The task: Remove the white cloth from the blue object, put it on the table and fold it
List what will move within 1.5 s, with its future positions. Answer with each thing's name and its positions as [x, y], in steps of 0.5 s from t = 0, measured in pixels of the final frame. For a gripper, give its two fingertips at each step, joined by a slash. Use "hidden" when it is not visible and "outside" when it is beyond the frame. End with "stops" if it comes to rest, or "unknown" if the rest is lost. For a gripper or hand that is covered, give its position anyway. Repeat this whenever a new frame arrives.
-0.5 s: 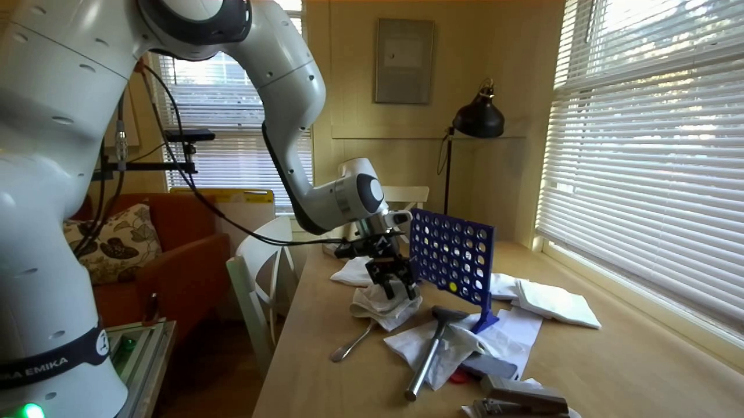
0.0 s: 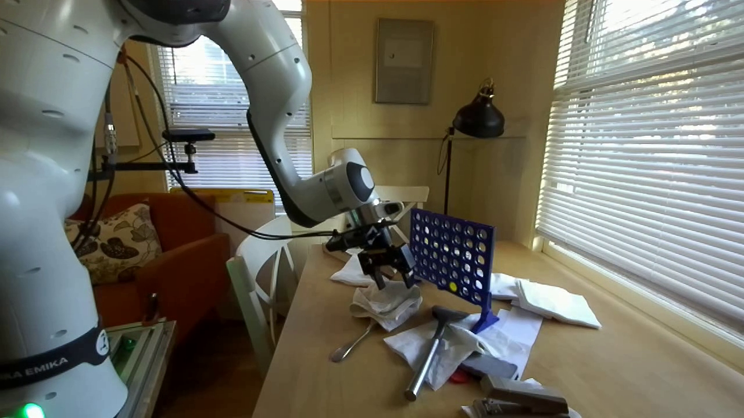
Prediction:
gripper: [410, 286]/[384, 288] [380, 292]/[363, 291] [370, 291]/[342, 289] [397, 279]/[366, 274]

